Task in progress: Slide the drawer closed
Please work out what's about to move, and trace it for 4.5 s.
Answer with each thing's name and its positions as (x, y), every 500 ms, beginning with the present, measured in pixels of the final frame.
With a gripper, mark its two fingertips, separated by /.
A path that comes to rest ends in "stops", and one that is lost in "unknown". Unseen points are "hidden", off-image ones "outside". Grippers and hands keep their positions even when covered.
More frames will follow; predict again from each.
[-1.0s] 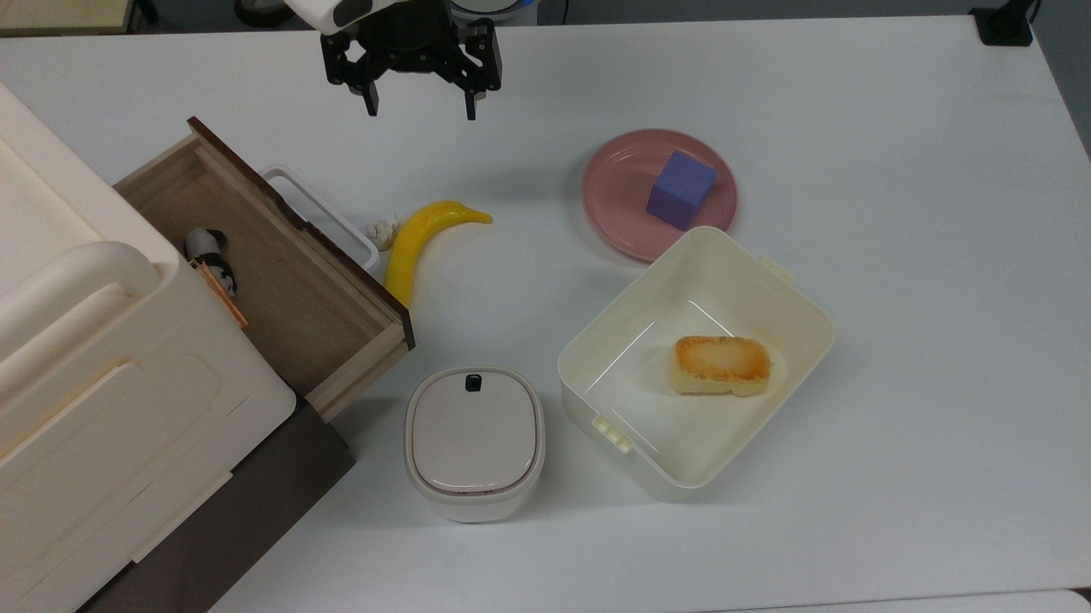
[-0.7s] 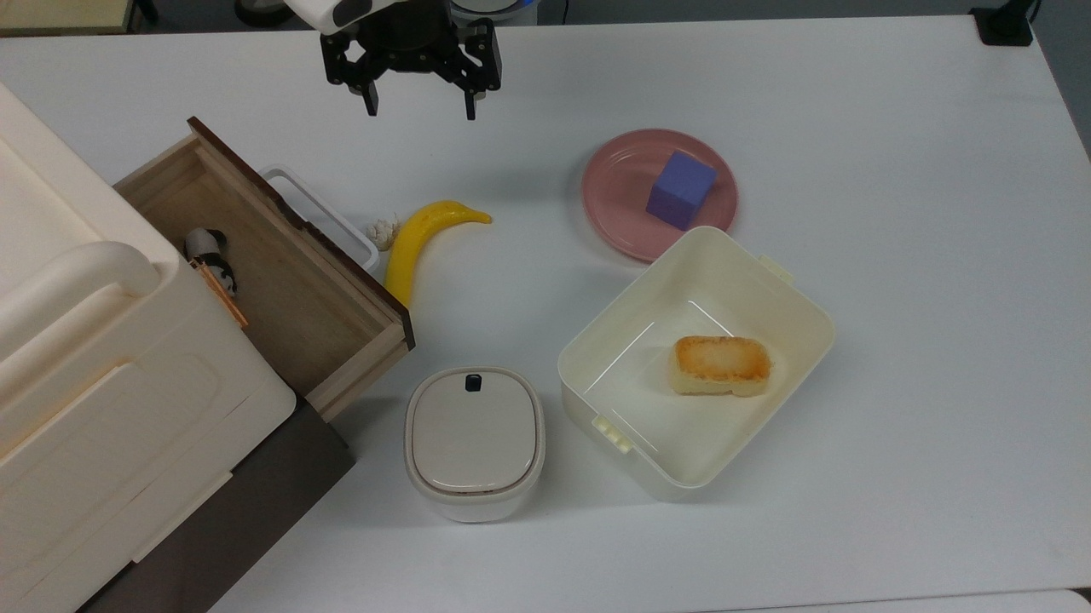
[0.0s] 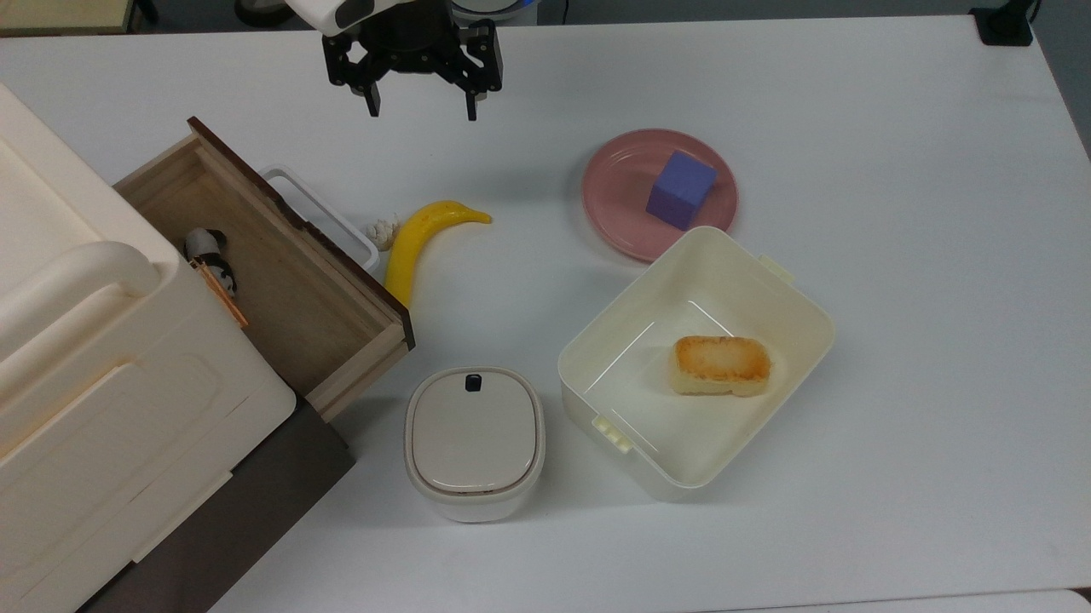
wooden drawer with white handle: (252, 283) (252, 283) (252, 283) (250, 284) (244, 287) (193, 327) (140, 370) stops
gripper: (383, 113)/(471, 114) (409, 122)/(452, 123) (423, 138)/(437, 143) (382, 194)/(385, 197) (360, 236)/(362, 239) (307, 265)/(309, 269) (249, 299)/(251, 303) (263, 284)/(269, 290) (384, 179)/(398, 183) (370, 143)/(446, 139)

